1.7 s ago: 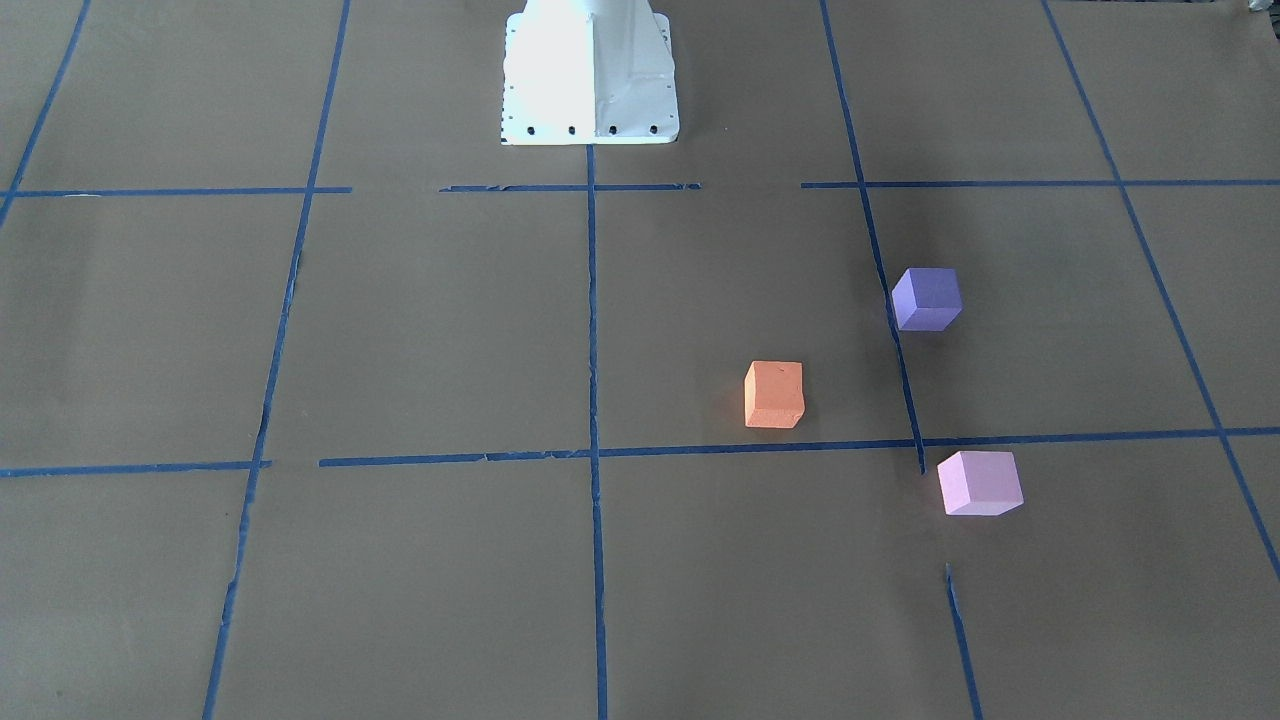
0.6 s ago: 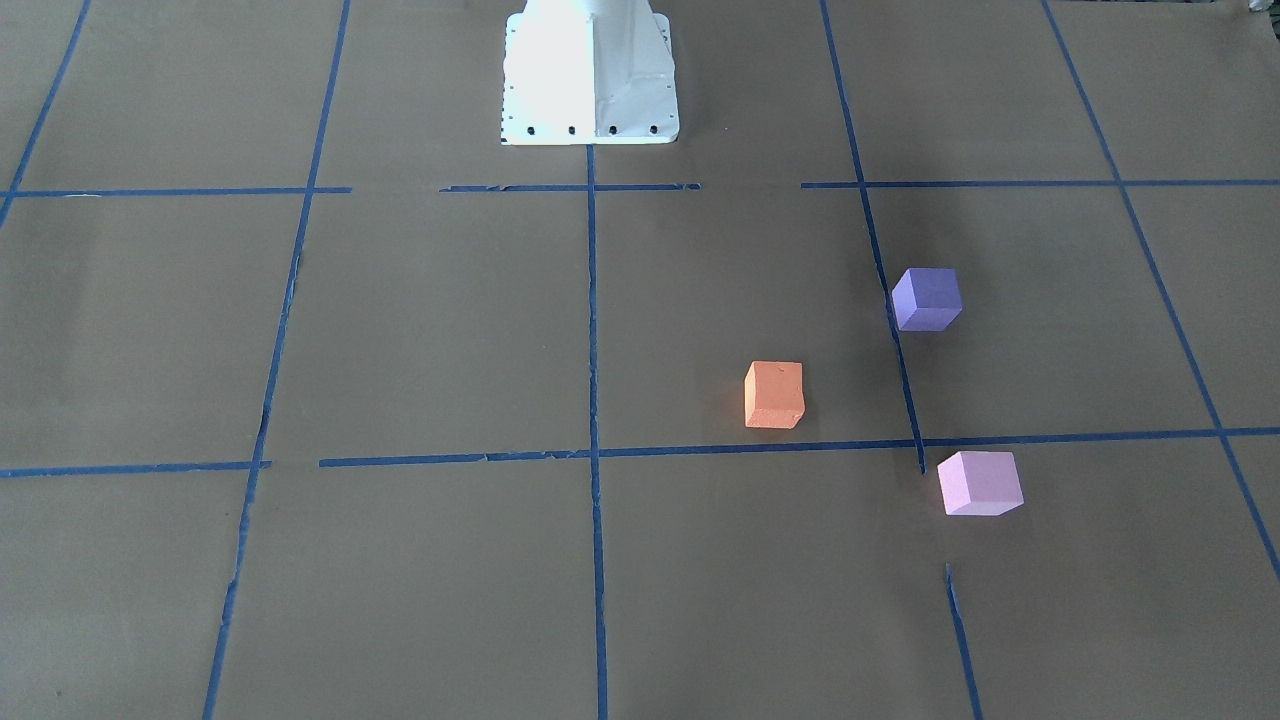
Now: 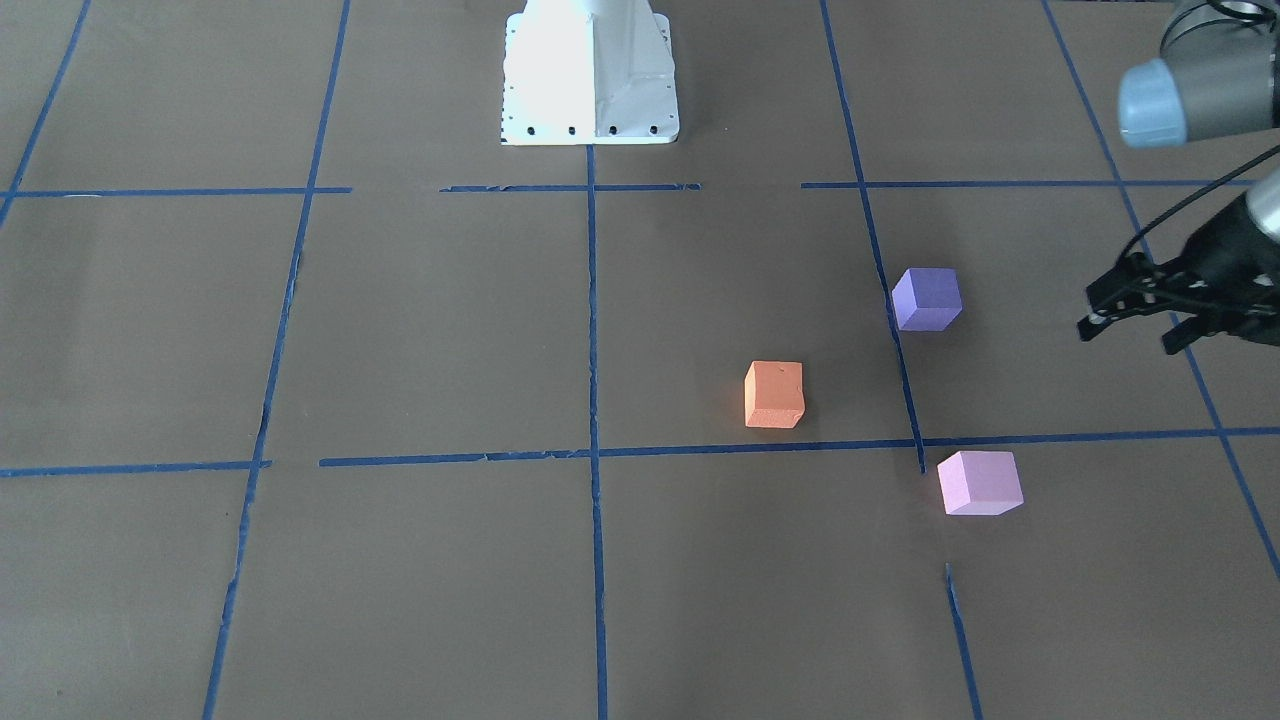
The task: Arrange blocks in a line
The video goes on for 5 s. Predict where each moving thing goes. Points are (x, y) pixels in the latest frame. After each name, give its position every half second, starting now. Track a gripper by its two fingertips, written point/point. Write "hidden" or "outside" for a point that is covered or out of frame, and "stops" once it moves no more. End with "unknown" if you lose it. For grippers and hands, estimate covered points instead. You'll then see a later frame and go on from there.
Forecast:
orange block: (774, 394) (774, 394) (774, 394) (774, 394) (774, 394) (774, 394) (772, 395) (813, 392) (887, 386) (960, 379) (976, 386)
robot's left gripper: (1164, 346)/(1086, 332) (867, 354)/(793, 340) (809, 364)/(737, 359) (807, 375)/(737, 375) (804, 381)/(734, 382) (803, 392)/(735, 392) (795, 399)/(737, 398) (807, 395)/(764, 395) (932, 376)/(888, 374) (987, 376)/(944, 373) (994, 397)/(952, 395)

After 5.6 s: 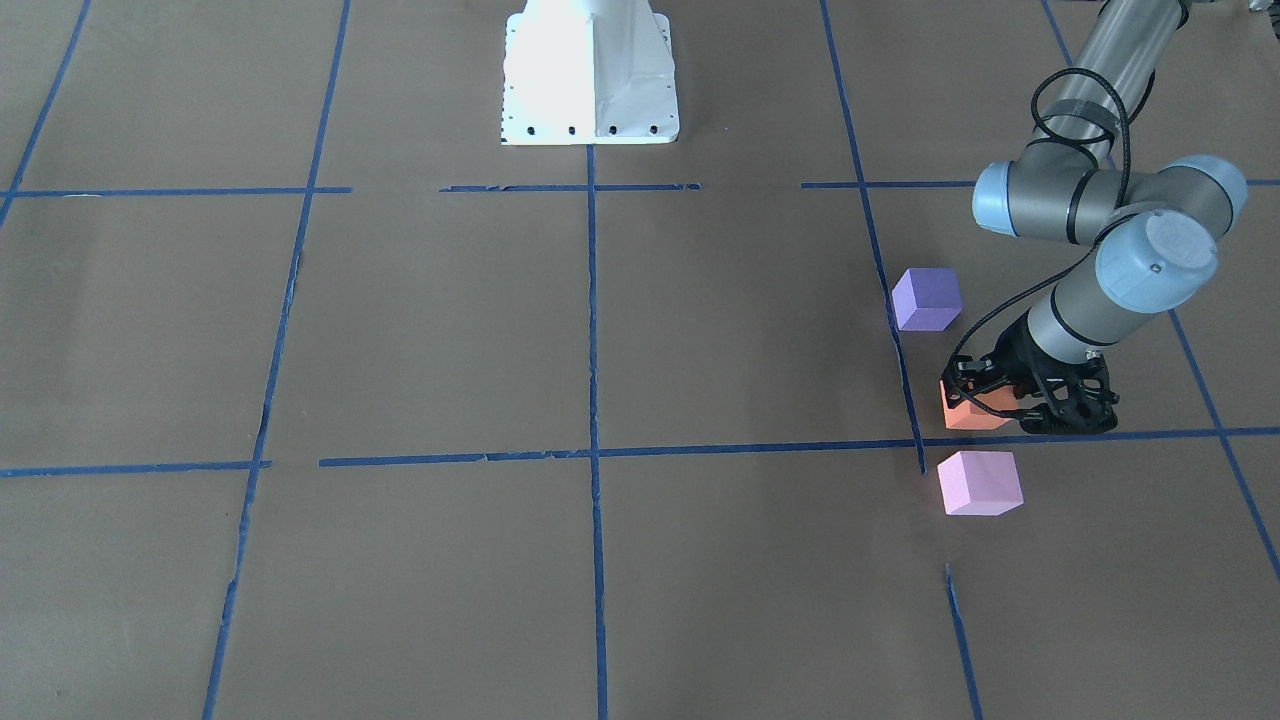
robot's left gripper: (988, 403)/(948, 402) (973, 398)/(935, 397) (966, 397)/(928, 396) (966, 397)/(926, 395) (981, 394)/(917, 391) (1005, 381)/(937, 375) (1090, 361)/(1011, 356) (1249, 366)/(1164, 354) outside outside outside

